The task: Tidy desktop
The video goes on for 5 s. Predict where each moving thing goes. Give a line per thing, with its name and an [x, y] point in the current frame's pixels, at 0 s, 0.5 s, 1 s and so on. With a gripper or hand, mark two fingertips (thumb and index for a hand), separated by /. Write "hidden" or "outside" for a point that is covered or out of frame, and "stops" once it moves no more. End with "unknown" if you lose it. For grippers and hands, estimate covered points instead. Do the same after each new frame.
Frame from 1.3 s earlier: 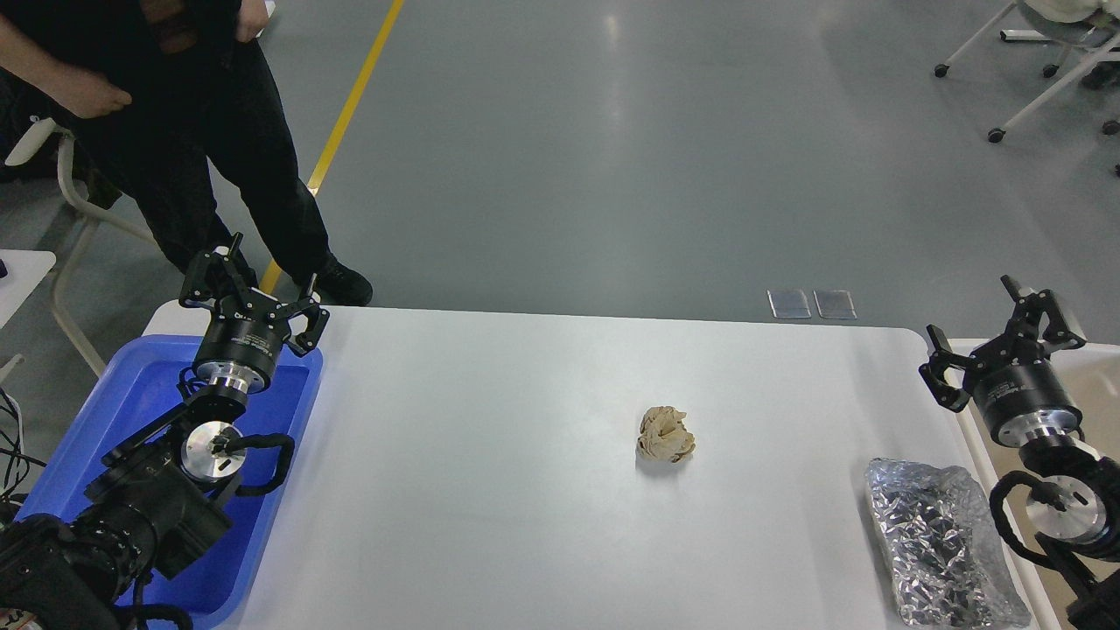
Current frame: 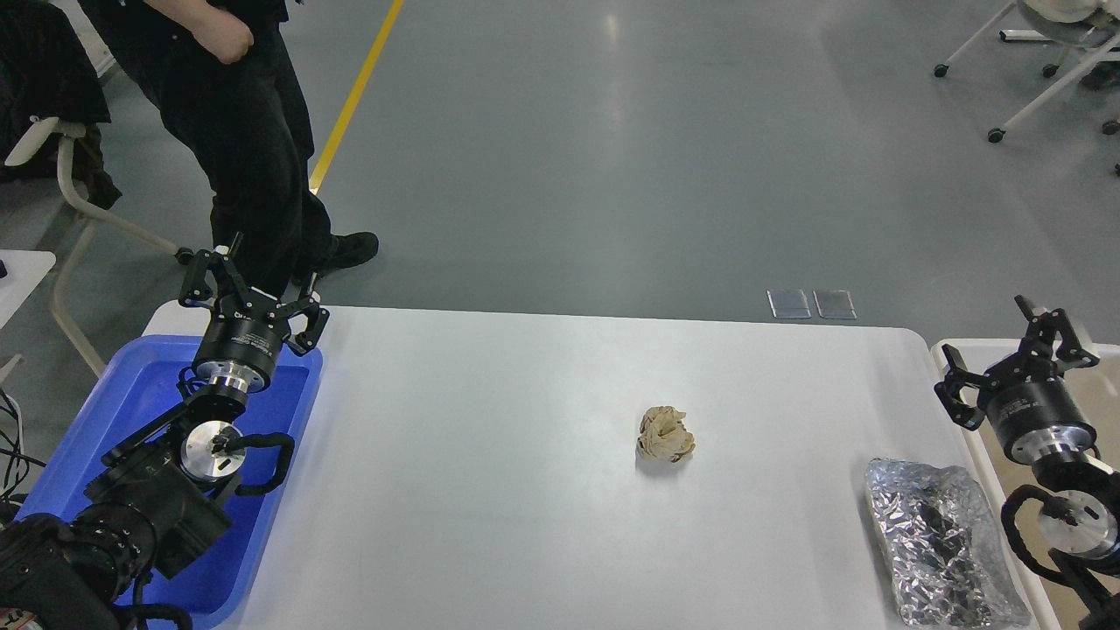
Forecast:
crumpled aluminum foil tray: [941, 542] [941, 542] [941, 542] [941, 542] [941, 542] [941, 542] [941, 542] [941, 542] [941, 543] [939, 544] [940, 512]
human hand on the left: [252, 40]/[240, 54] [319, 18]/[309, 30] [370, 4]/[361, 14] [344, 4]/[333, 16] [356, 2]/[344, 11] outside outside outside outside outside outside
robot's right gripper: [1036, 300]/[965, 343] [1076, 281]/[1002, 326] [1058, 262]/[1035, 325] [1031, 358]/[1088, 390] [1001, 492]/[1071, 500] [969, 522]/[1034, 526] [960, 536]/[1017, 538] [953, 532]/[998, 534] [960, 533]/[980, 534] [968, 529]/[968, 529] [959, 502]/[959, 502]

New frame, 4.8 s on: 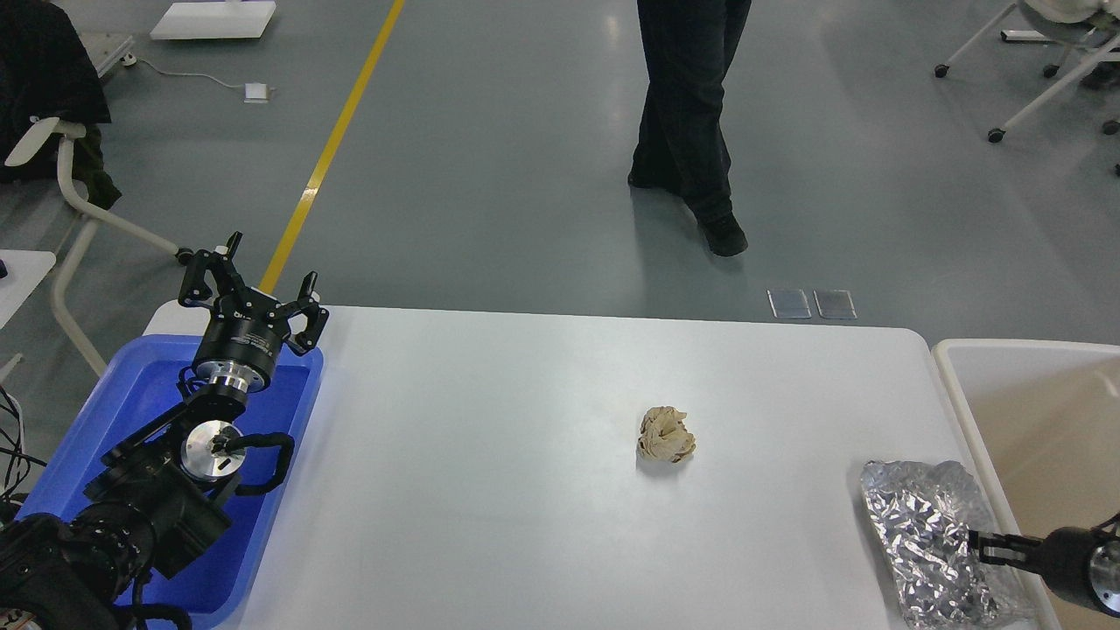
crumpled aluminum foil tray: [938, 544] [944, 463] [996, 371] [1050, 308] hidden [1118, 439] [1106, 453] hidden hidden hidden hidden
human hand on the left: outside [726, 4]/[717, 7] [761, 5]/[753, 12] outside [852, 18]/[843, 25] outside outside outside outside outside outside
human hand on the right: outside outside outside outside [990, 56]/[996, 62] [908, 71]/[914, 78] [671, 159]/[670, 171] [500, 160]/[489, 173] [393, 131]/[385, 142] [271, 131]/[278, 150] [142, 69]/[147, 82]
robot's right gripper: [963, 521]/[963, 521] [964, 447]/[964, 447] [1020, 347]/[1020, 347] outside outside outside outside outside outside outside outside

